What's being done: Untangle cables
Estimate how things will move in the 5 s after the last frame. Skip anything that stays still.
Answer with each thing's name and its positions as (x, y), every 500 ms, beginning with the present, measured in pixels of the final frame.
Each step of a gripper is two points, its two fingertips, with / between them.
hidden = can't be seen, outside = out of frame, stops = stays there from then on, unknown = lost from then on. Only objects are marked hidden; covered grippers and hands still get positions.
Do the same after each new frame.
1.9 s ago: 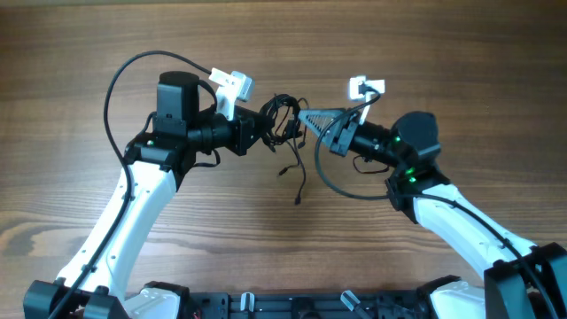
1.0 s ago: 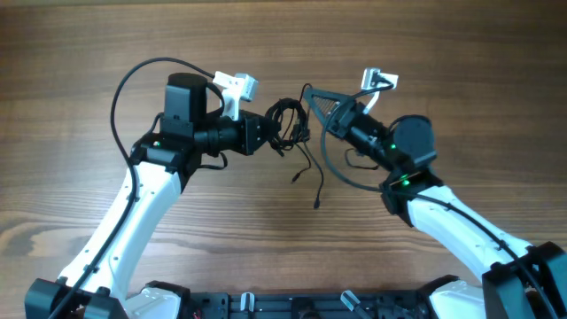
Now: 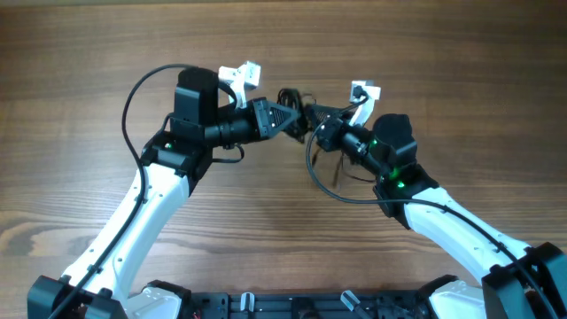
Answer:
tangled black cables: (301, 121) (288, 119) (275, 118) (276, 125) (296, 144) (320, 159) (319, 155) (327, 147) (344, 135) (348, 133) (328, 147)
robot's left gripper: (295, 114)/(295, 114) (297, 108)/(297, 108) (280, 104)/(280, 103) (260, 108)/(260, 108) (292, 136)/(292, 136) (319, 156)/(319, 156) (324, 155)/(324, 156) (323, 142)/(326, 164) (291, 113)/(321, 124) (265, 120)/(290, 127) (284, 131)/(309, 146)
robot's right gripper: (307, 107)/(308, 107) (293, 123)/(295, 123) (280, 135)/(301, 123) (317, 120)/(336, 108) (325, 140)/(329, 113) (324, 147)/(328, 118) (322, 144)/(325, 129) (318, 121)/(319, 121) (341, 157)/(341, 157) (355, 135)/(356, 135) (342, 139)/(343, 138)

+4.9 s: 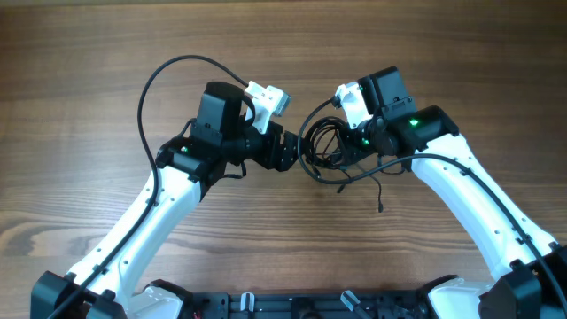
tangled black cables: (330, 147) (321, 149) (318, 159) (312, 158) (287, 130) (255, 109) (257, 109) (259, 108) (254, 106) (261, 101) (263, 100)
robot's left gripper: (284, 129)/(309, 144) (293, 137)/(314, 151) (300, 136)/(316, 148) (310, 149)/(310, 149) (266, 113)/(266, 113) (246, 103)/(246, 102) (246, 103)/(246, 102) (254, 107)/(254, 107) (237, 101)/(237, 101) (242, 99)/(242, 99) (252, 102)/(252, 101)
robot's right gripper: (343, 139)/(344, 139) (327, 142)/(328, 141) (328, 153)/(329, 153) (326, 157)/(327, 157) (301, 121)/(339, 123) (276, 127)/(291, 129) (254, 133)/(256, 133) (315, 131)/(316, 131) (359, 115)/(368, 119) (300, 119)/(318, 132) (288, 107)/(300, 120)

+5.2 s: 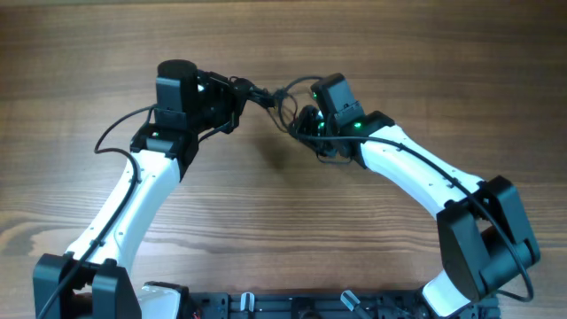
tangled black cables: (264, 99) (254, 94) (245, 90) (254, 88) (249, 82) (248, 85) (250, 85) (255, 90) (261, 103) (268, 117) (276, 122)
robot's left gripper: (249, 85)/(249, 85) (234, 71)/(234, 70) (230, 79)/(231, 78) (250, 78)/(250, 78) (230, 64)/(230, 64) (233, 72)/(233, 72) (243, 65)/(243, 65) (234, 64)/(234, 64) (258, 85)/(258, 85) (266, 101)/(266, 101) (271, 108)/(271, 108)
robot's right gripper: (291, 128)/(305, 138) (315, 153)/(330, 157) (266, 119)/(286, 138) (266, 121)/(275, 133) (285, 152)/(297, 156) (255, 115)/(282, 141) (293, 146)/(298, 147) (326, 141)/(336, 143) (306, 135)/(339, 140) (300, 125)/(319, 113) (292, 130)/(302, 117)

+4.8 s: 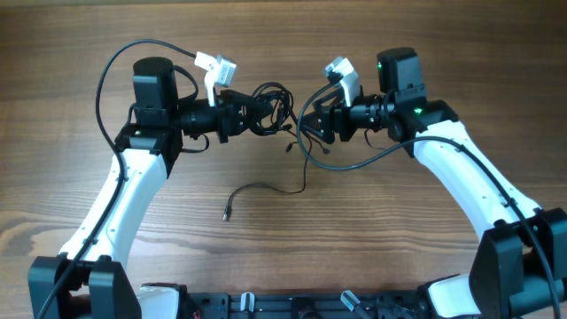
tangled black cables: (275, 121) (278, 122) (277, 118) (268, 114) (267, 114) (266, 116) (267, 116) (279, 110) (262, 100) (267, 104) (270, 107)
robot's left gripper: (270, 107)/(270, 107) (273, 113)/(273, 113) (268, 102)/(268, 102) (264, 97)/(264, 97) (266, 100)/(267, 101) (266, 101)/(267, 102) (266, 102)/(267, 102) (270, 104)/(270, 104) (254, 94)/(254, 94) (258, 100)/(258, 100) (263, 105)/(263, 106)
robot's right gripper: (299, 122)/(314, 106) (296, 133)/(296, 133) (312, 133)/(312, 132) (274, 158)/(290, 132) (288, 144)/(293, 139) (273, 143)/(289, 118) (278, 146)/(278, 146) (320, 133)/(321, 133) (335, 136)/(336, 136) (296, 118)/(311, 99) (340, 109)/(354, 102)

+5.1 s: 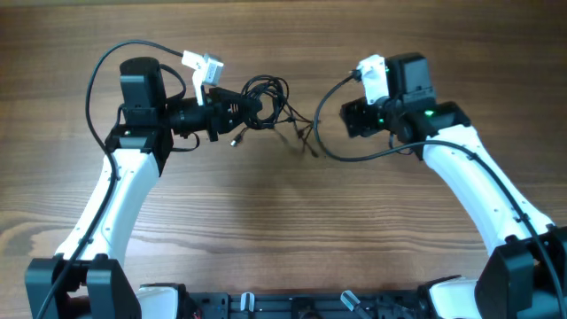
tangled black cables: (271, 107) (275, 125) (281, 133) (278, 132) (279, 132) (289, 136) (297, 143) (296, 147) (297, 149) (292, 132) (248, 94)
robot's left gripper: (260, 104)/(260, 104) (263, 127)/(263, 127) (274, 135)/(274, 136) (275, 136)/(275, 136) (272, 136)/(272, 136) (275, 134)/(274, 142) (261, 100)/(266, 123) (290, 107)/(299, 117) (285, 125)/(288, 128) (274, 105)/(275, 105) (221, 92)/(221, 92)
robot's right gripper: (341, 114)/(374, 100) (301, 113)/(317, 87) (283, 113)/(295, 87) (277, 118)/(294, 95) (275, 110)/(295, 83) (280, 110)/(280, 109) (306, 125)/(307, 125) (302, 131)/(302, 130) (302, 132)/(302, 132) (291, 141)/(311, 118) (273, 128)/(298, 135)

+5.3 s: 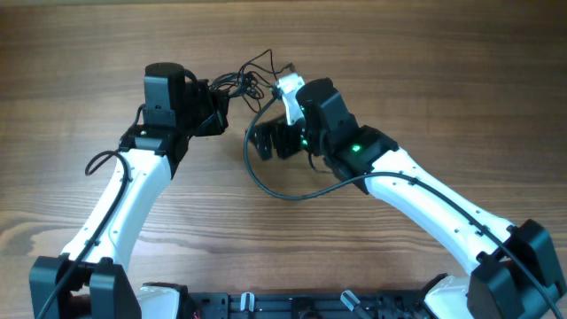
tangled black cables: (244, 83) (249, 85) (205, 90) (210, 98) (241, 109) (260, 115) (283, 114) (295, 111) (280, 106) (264, 101) (255, 98)
robot's left gripper: (228, 93)/(228, 93) (239, 96)/(239, 96) (216, 94)/(216, 93) (192, 93)/(192, 92) (239, 101)/(239, 101) (252, 102)/(252, 102) (209, 93)/(209, 92) (201, 103)/(206, 72) (246, 119)/(276, 110) (234, 113)/(258, 100) (154, 124)/(156, 118)
robot's right gripper: (249, 129)/(285, 112) (260, 110)/(268, 103) (331, 105)/(332, 105) (336, 103)/(365, 94) (269, 125)/(291, 92) (279, 114)/(280, 114) (375, 106)/(376, 106) (325, 117)/(325, 117) (295, 93)/(295, 93) (294, 84)/(294, 83) (416, 66)/(417, 67)

